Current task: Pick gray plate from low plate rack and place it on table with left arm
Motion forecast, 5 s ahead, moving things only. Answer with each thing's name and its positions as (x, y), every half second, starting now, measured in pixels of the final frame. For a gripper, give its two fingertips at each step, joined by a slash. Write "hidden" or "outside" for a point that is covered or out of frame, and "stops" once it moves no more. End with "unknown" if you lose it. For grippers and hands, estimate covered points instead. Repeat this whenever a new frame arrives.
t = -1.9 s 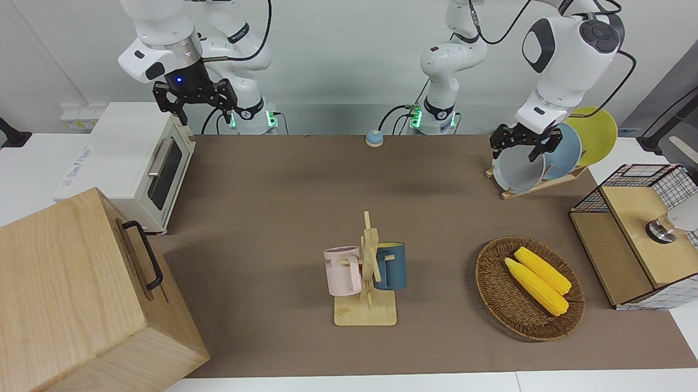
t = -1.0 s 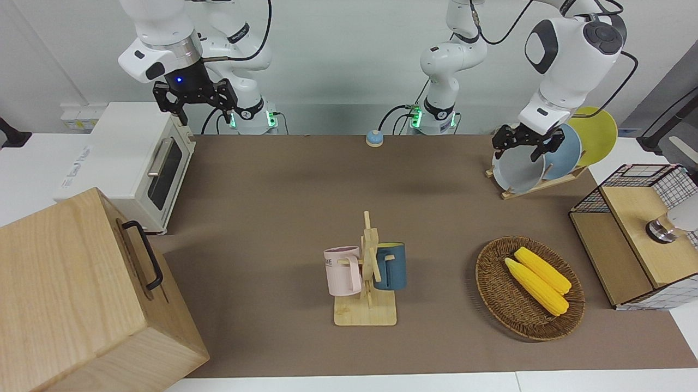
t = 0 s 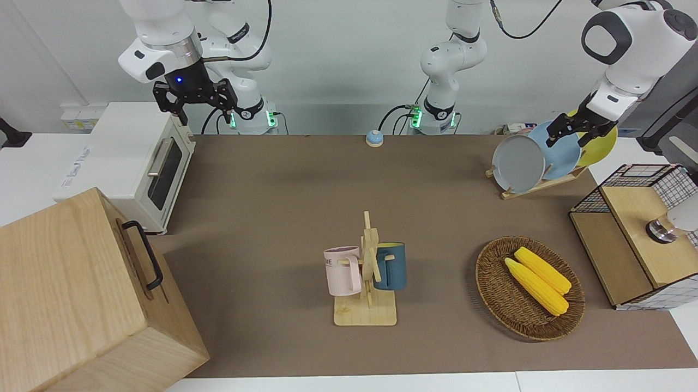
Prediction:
gray plate: (519, 164) (519, 164) (519, 164) (519, 164) (518, 163) (518, 163) (519, 161) (527, 155) (518, 147) (507, 138) (486, 133)
robot's left gripper: (550, 144)/(579, 144) (538, 144)/(567, 143) (526, 150)/(554, 149) (520, 156)/(547, 155) (521, 157)/(541, 157) (529, 158)/(533, 158) (529, 157)/(533, 157) (537, 150)/(541, 149) (547, 136)/(550, 136) (532, 129)/(535, 129) (504, 127)/(507, 128)

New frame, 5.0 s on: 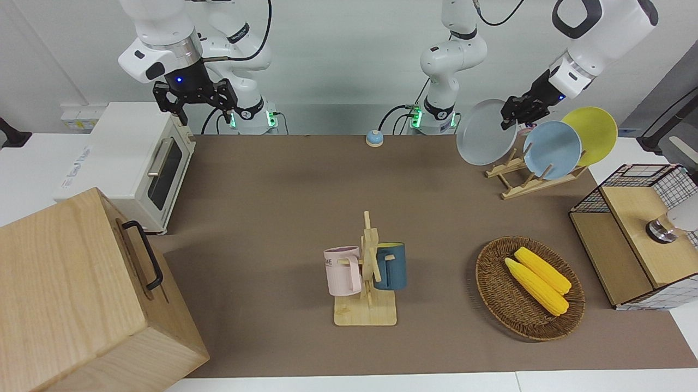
gray plate: (486, 133) (462, 142) (444, 148) (438, 153) (436, 160) (436, 164) (434, 166) (426, 173) stops
robot's left gripper: (504, 127)/(507, 128) (478, 136)/(480, 137) (456, 147)/(458, 148) (451, 154)/(453, 155) (450, 161)/(452, 162) (450, 165)/(452, 167) (449, 166)/(452, 168) (445, 163)/(461, 172) (450, 164)/(468, 174) (471, 160)/(494, 169) (495, 150)/(523, 156)

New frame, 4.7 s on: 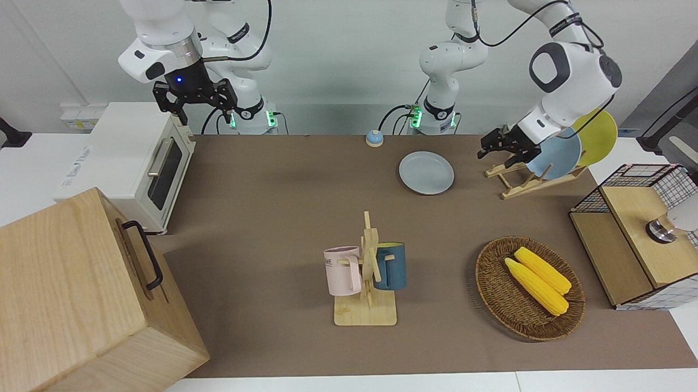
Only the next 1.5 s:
robot's left gripper: (480, 157)/(505, 165) (501, 147)/(530, 153) (521, 135)/(554, 138) (525, 138)/(557, 135)

